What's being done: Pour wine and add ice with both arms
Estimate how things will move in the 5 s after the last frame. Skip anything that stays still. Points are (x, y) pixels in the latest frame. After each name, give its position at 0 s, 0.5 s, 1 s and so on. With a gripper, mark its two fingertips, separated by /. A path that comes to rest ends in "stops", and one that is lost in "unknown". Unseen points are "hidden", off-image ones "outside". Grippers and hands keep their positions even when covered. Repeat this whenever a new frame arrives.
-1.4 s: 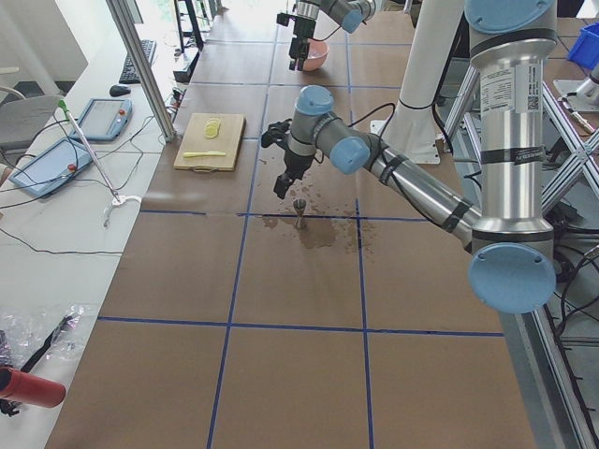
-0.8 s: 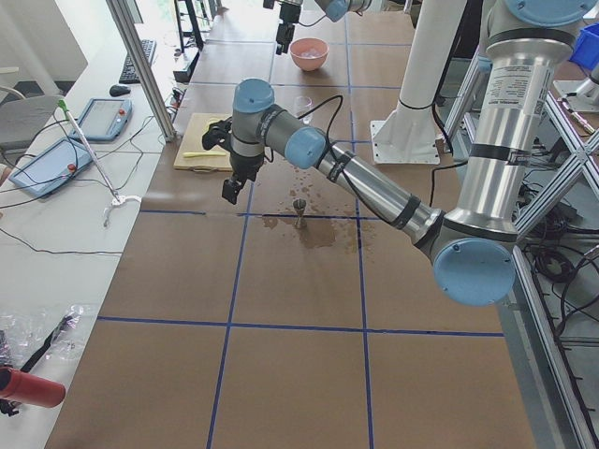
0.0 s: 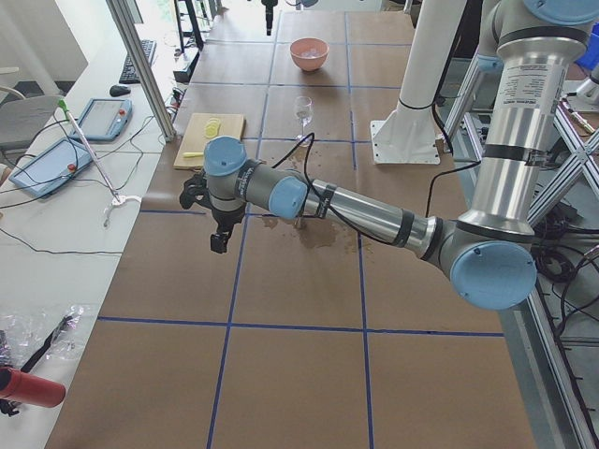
robot's left gripper: (223, 249)/(238, 222) (234, 267)/(246, 239) (244, 287)/(255, 257) (261, 319)/(266, 285) (267, 323)/(267, 289) (267, 325)/(270, 291) stops
robot's right gripper: (270, 39)/(270, 29) (276, 19)/(273, 10) (286, 10)/(284, 4) (287, 8)/(287, 2) (290, 6)/(290, 1) (290, 6)/(290, 0) (291, 6)/(292, 0) stops

